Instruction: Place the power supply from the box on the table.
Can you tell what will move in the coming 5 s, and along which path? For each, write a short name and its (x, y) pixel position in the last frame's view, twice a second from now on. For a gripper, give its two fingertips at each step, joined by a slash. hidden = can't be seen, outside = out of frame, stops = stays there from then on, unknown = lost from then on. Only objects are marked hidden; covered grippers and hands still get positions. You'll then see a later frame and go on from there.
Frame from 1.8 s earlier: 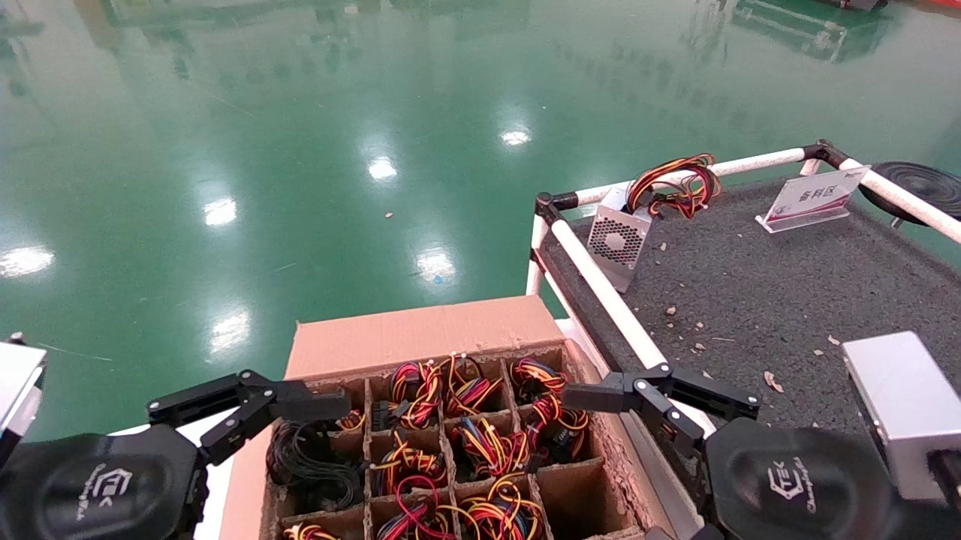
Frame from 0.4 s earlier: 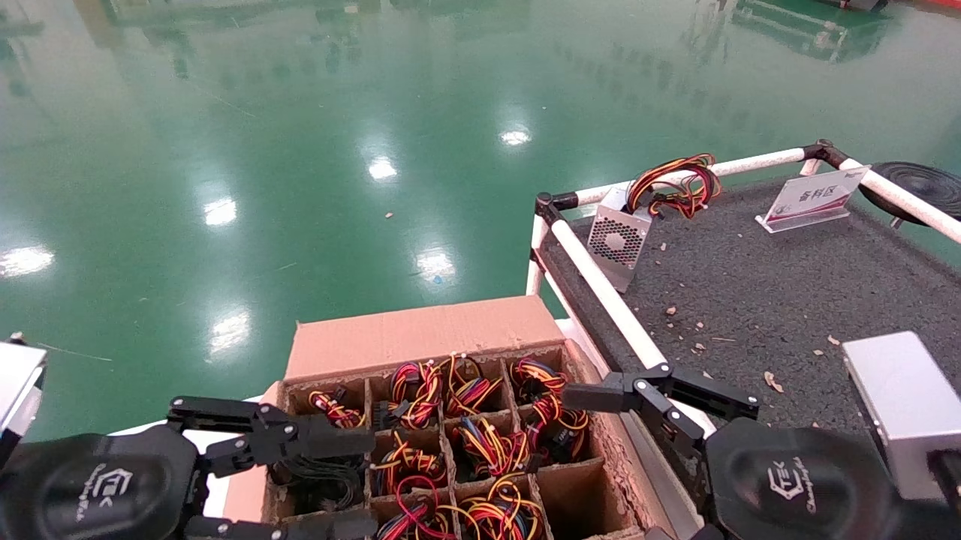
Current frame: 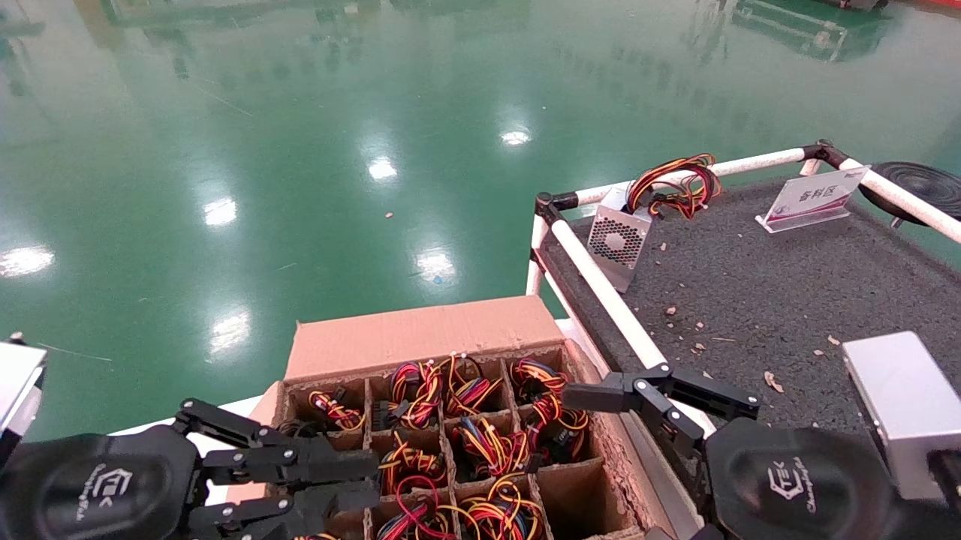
left gripper: (378, 463)/(378, 494) (378, 474)/(378, 487) (377, 456)/(378, 504) (365, 423)/(363, 534) (353, 407)/(346, 538) stops
right gripper: (563, 396)/(571, 538) (563, 396)/(571, 538) (581, 406)/(563, 532) (599, 394)/(569, 485) (570, 379)/(544, 455) (553, 378)/(547, 468) (563, 376)/(569, 472) (562, 361)/(565, 449) (548, 365)/(547, 433) (536, 376)/(534, 420) (532, 374)/(532, 399)

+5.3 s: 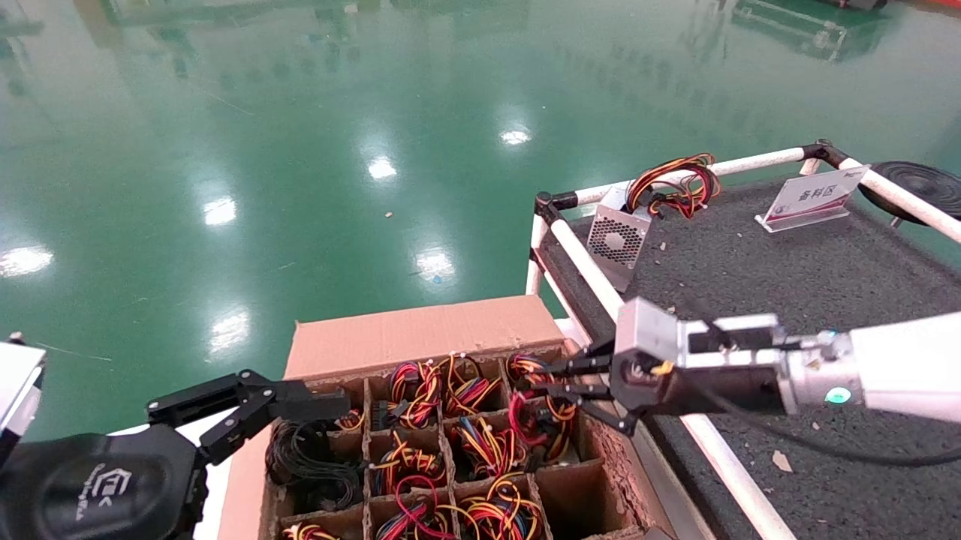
silver power supply with colored cables: (548, 429) (593, 352) (638, 274) (680, 242) (707, 269) (691, 264) (679, 278) (670, 273) (662, 259) (656, 253) (659, 262)
right gripper: (530, 372)/(530, 386) (590, 243)/(588, 255) (650, 115)/(647, 125) (704, 52)/(699, 61) (735, 84)/(731, 93) (717, 103)/(712, 111) (696, 130)/(692, 137) (679, 121)/(675, 128) (669, 107)/(664, 115) (663, 109)/(658, 116) (665, 127)/(657, 134)

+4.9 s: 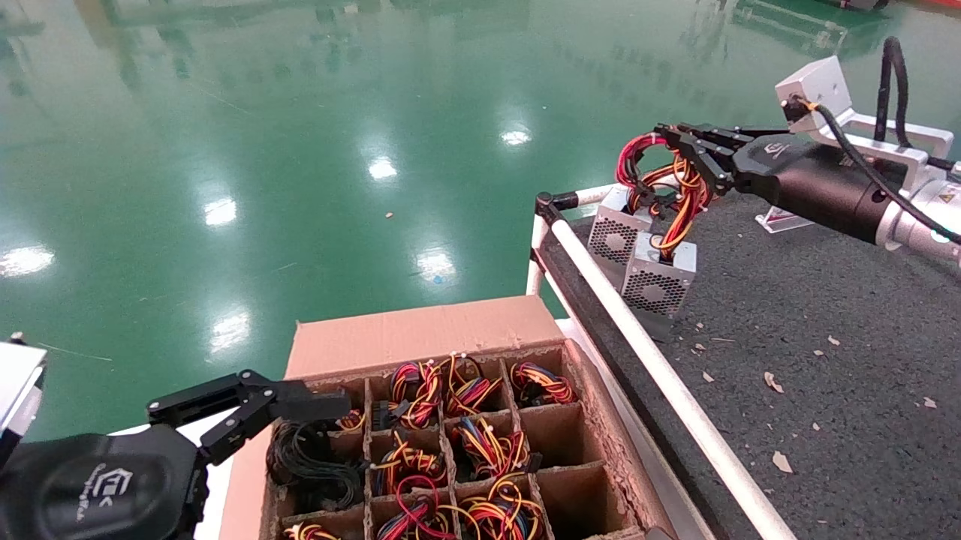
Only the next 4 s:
right gripper: (661, 126)/(655, 132) (683, 131)/(664, 144) (697, 125)/(655, 153) (695, 132)/(640, 174) (652, 208)/(609, 284) (609, 284)/(578, 394) (568, 377)/(556, 527) (559, 414)/(571, 538) (560, 403)/(571, 538)

